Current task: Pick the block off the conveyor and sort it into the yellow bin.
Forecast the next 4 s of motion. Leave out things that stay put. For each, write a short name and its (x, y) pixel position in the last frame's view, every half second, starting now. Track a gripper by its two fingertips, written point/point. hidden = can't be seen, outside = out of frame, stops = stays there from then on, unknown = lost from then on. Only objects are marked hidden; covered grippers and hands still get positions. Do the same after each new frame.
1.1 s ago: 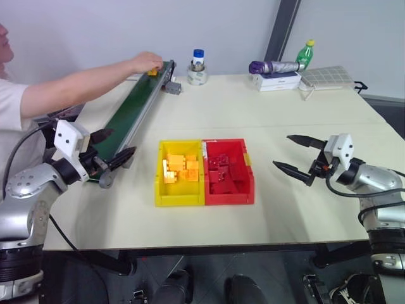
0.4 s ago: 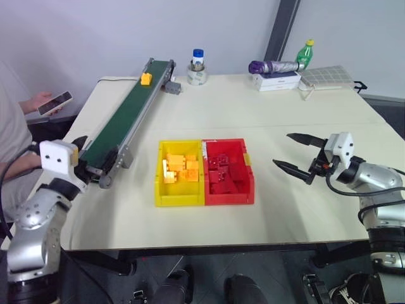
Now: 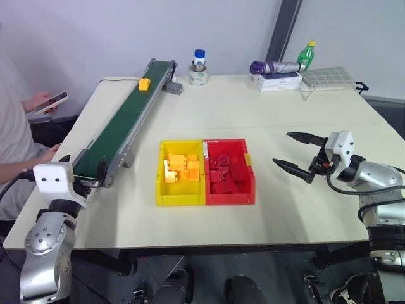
yellow toy block: (144, 84) (139, 92) (134, 101) (126, 111) (118, 121) (114, 130) (150, 140) (179, 163) (186, 187)
left gripper: (70, 155)/(104, 156) (63, 153)/(99, 154) (68, 152)/(103, 152) (81, 139)/(112, 141) (94, 127)/(122, 130) (103, 128)/(121, 131) (143, 135)/(156, 143) (173, 140)/(185, 156) (171, 135)/(184, 159)

